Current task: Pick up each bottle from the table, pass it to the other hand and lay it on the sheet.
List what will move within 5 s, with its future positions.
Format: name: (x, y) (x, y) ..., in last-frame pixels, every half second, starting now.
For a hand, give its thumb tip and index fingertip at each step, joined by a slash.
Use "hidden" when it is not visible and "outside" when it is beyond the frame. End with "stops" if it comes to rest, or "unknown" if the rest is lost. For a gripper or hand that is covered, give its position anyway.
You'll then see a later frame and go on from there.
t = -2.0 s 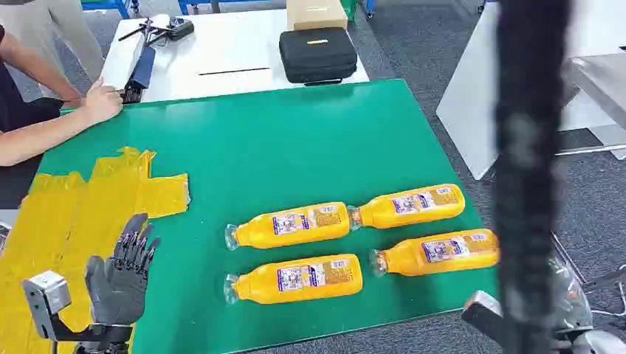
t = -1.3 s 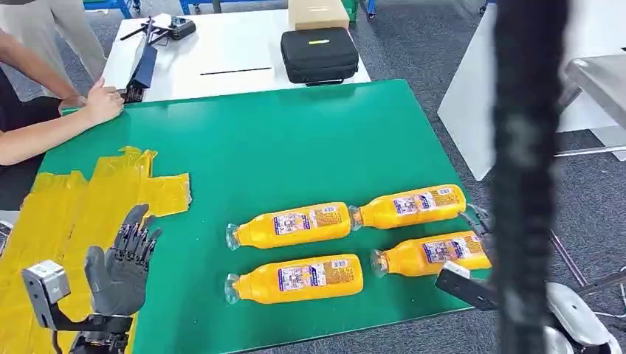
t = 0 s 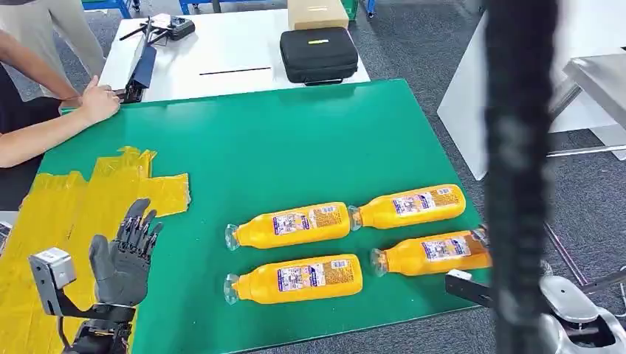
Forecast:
orange bottle: (438, 253) (448, 262) (443, 257) (442, 256) (426, 247) (424, 246) (411, 243) (443, 192) (429, 129) (331, 83) (231, 110)
left robot hand: (99, 237)/(144, 200) (100, 232)/(143, 197) (101, 230)/(143, 197) (102, 230)/(143, 197) (100, 229)/(141, 196) (99, 230)/(140, 197) (82, 241)/(124, 204) (76, 236)/(122, 196) (92, 215)/(133, 172) (141, 183)/(151, 136) (170, 174)/(140, 129)
right robot hand: (474, 269)/(473, 231) (481, 279)/(489, 241) (471, 275)/(479, 238) (469, 274)/(477, 237) (442, 273)/(447, 233) (438, 272)/(442, 232) (430, 277)/(428, 227) (450, 231)/(466, 183) (428, 177)/(458, 130) (338, 140)/(365, 92) (261, 162)/(273, 111)

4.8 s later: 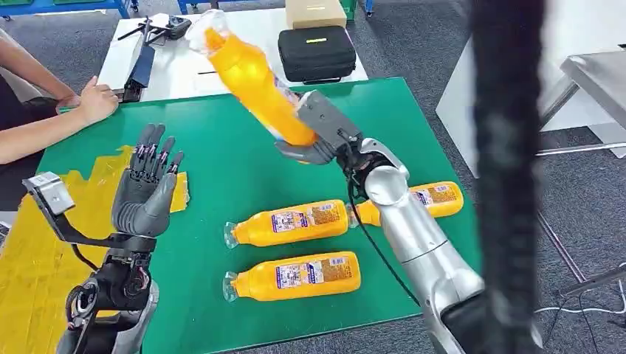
orange bottle: (257, 86) (192, 147) (175, 158) (161, 141) (155, 132) (152, 141) (148, 152) (146, 156) (140, 161) (115, 163) (87, 167)
left robot hand: (171, 176)/(151, 125) (169, 172)/(125, 135) (166, 166)/(125, 137) (186, 162)/(149, 133) (192, 160)/(152, 130) (192, 157)/(154, 125) (192, 156)/(156, 121) (190, 157)/(156, 126) (184, 161)/(155, 134) (147, 159)/(120, 129) (99, 164)/(70, 127)
right robot hand: (277, 145)/(296, 95) (238, 188)/(238, 136) (219, 190)/(223, 144) (207, 188)/(212, 133) (200, 187)/(209, 129) (197, 194)/(204, 139) (195, 201)/(200, 149) (193, 204)/(197, 153) (191, 208)/(193, 156) (198, 205)/(202, 152) (239, 189)/(241, 134)
human hand on the left: (95, 77)/(114, 90) (98, 79)/(116, 92) (99, 80)/(125, 87) (100, 82)/(128, 85) (98, 81)/(124, 86) (98, 79)/(123, 86) (97, 76)/(122, 85) (92, 72)/(114, 82) (88, 73)/(109, 84) (91, 77)/(113, 89) (96, 78)/(118, 91)

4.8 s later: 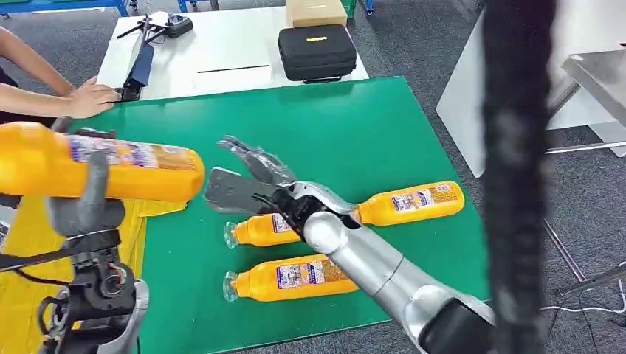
orange bottle: (83, 164) (92, 172) (98, 192) (100, 233) (105, 239) (111, 237) (120, 212) (139, 108) (138, 78) (116, 84) (114, 81)
orange bottle: (295, 279) (295, 279) (295, 279) (295, 279) (295, 278) (295, 277) (295, 277) (295, 275) (293, 272) (299, 258) (335, 200)
left robot hand: (99, 154)/(65, 119) (98, 180)/(78, 138) (101, 208)/(95, 166) (108, 238)/(117, 206) (117, 233)/(128, 200) (127, 219)/(136, 183) (133, 207)/(142, 168) (124, 206)/(138, 164) (123, 202)/(141, 156) (116, 202)/(136, 156) (72, 207)/(98, 175)
right robot hand: (210, 200)/(218, 143) (282, 172)/(274, 122) (328, 177)/(309, 132) (336, 233)/(311, 187) (334, 257)/(313, 213) (331, 272)/(315, 233) (327, 284)/(317, 248) (322, 286)/(320, 247) (321, 285)/(322, 244) (326, 280)/(332, 237) (350, 252)/(372, 197)
human hand on the left: (96, 77)/(117, 90) (97, 80)/(119, 92) (96, 81)/(119, 92) (92, 80)/(115, 90) (91, 118)/(105, 131) (92, 167)/(93, 182) (95, 188)/(91, 206) (111, 113)/(128, 130) (122, 97)/(147, 108) (95, 106)/(122, 115) (20, 106)/(39, 109)
human hand on the right: (82, 94)/(72, 102) (82, 95)/(72, 102) (84, 93)/(73, 101) (89, 89)/(74, 100) stops

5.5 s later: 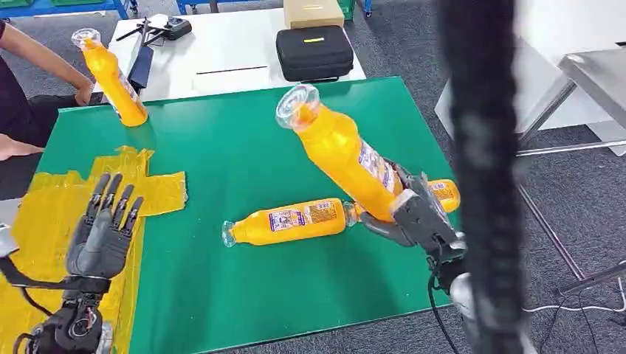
orange bottle: (347, 158) (257, 132) (205, 132) (170, 141) (156, 156) (153, 165) (123, 170) (104, 193) (131, 219) (149, 217) (155, 217)
left robot hand: (105, 212)/(107, 174) (167, 176)/(148, 127) (183, 166)/(147, 127) (184, 148)/(140, 127) (182, 149)/(147, 123) (178, 153)/(155, 126) (146, 174)/(129, 134) (124, 209)/(120, 160) (151, 225)/(164, 191) (165, 209)/(179, 177) (150, 190)/(155, 147)
right robot hand: (362, 217)/(387, 161) (295, 186)/(309, 131) (258, 186)/(266, 129) (229, 192)/(233, 141) (215, 203)/(220, 151) (210, 211)/(212, 156) (254, 219)/(258, 168) (305, 227)/(310, 182) (315, 230)/(317, 188) (315, 231)/(316, 192) (317, 233)/(316, 195)
human hand on the left: (20, 145)/(44, 150) (54, 59)/(64, 72) (93, 73)/(115, 86) (92, 81)/(114, 93) (94, 81)/(116, 94) (95, 80)/(117, 93) stops
human hand on the right: (92, 92)/(81, 104) (94, 92)/(83, 104) (98, 88)/(88, 100) (101, 88)/(91, 100) stops

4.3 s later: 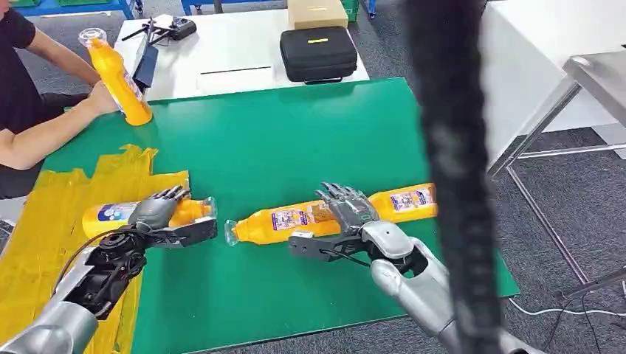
orange bottle: (147, 217) (153, 217) (159, 217) (163, 215) (160, 218) (149, 203) (105, 110) stops
orange bottle: (290, 224) (290, 223) (290, 222) (299, 203) (311, 163) (319, 137) (269, 124) (235, 134) (213, 137) (191, 139) (181, 142)
left robot hand: (171, 217)/(188, 189) (156, 198)/(165, 159) (141, 179)/(141, 129) (98, 162)/(121, 129) (79, 161)/(118, 142) (105, 162)/(125, 149) (155, 172)/(166, 145) (182, 159)/(166, 125) (185, 148)/(159, 121) (189, 136)/(151, 118) (194, 129)/(155, 113)
right robot hand: (315, 231)/(316, 191) (316, 232)/(316, 194) (317, 234)/(316, 196) (327, 221)/(327, 183) (341, 196)/(346, 151) (354, 183)/(360, 130) (313, 174)/(315, 125) (282, 178)/(281, 129) (262, 187)/(262, 136) (242, 195)/(242, 143) (232, 201)/(233, 147)
human hand on the left: (101, 82)/(121, 94) (99, 80)/(120, 92) (98, 78)/(120, 91) (98, 113)/(117, 124) (105, 175)/(105, 194) (110, 181)/(103, 213) (101, 126)/(123, 148) (68, 83)/(86, 94) (76, 91)/(94, 100) (84, 98)/(101, 106) (88, 103)/(106, 110)

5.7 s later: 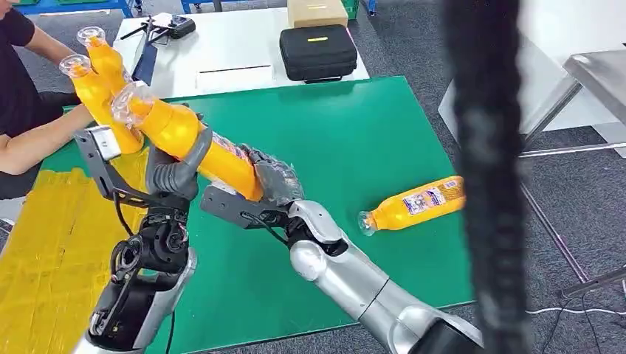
orange bottle: (192, 145) (130, 129) (92, 162) (93, 186) (101, 205) (109, 224) (109, 226) (107, 223) (68, 166) (42, 105) (68, 93)
left robot hand: (206, 130)/(182, 106) (150, 118)/(112, 84) (118, 168)/(104, 122) (119, 182)/(111, 138) (127, 184)/(117, 146) (134, 186)/(124, 153) (95, 179)/(92, 139) (44, 168)/(51, 119) (25, 159)/(39, 105) (28, 153)/(44, 98) (31, 153)/(48, 97)
right robot hand: (240, 202)/(242, 146) (272, 215)/(268, 164) (349, 204)/(342, 152) (397, 207)/(391, 152) (434, 215)/(431, 158) (472, 223)/(471, 163) (476, 221)/(477, 165) (471, 217)/(475, 166) (458, 216)/(460, 173) (442, 218)/(442, 180) (432, 220)/(430, 181)
human hand on the left: (88, 103)/(106, 110) (88, 103)/(106, 110) (88, 103)/(106, 110) (87, 102)/(105, 110) (87, 102)/(104, 110) (86, 102)/(104, 110) (87, 137)/(97, 155) (89, 182)/(88, 212) (57, 162)/(67, 186) (34, 119)/(57, 130) (57, 102)/(78, 112)

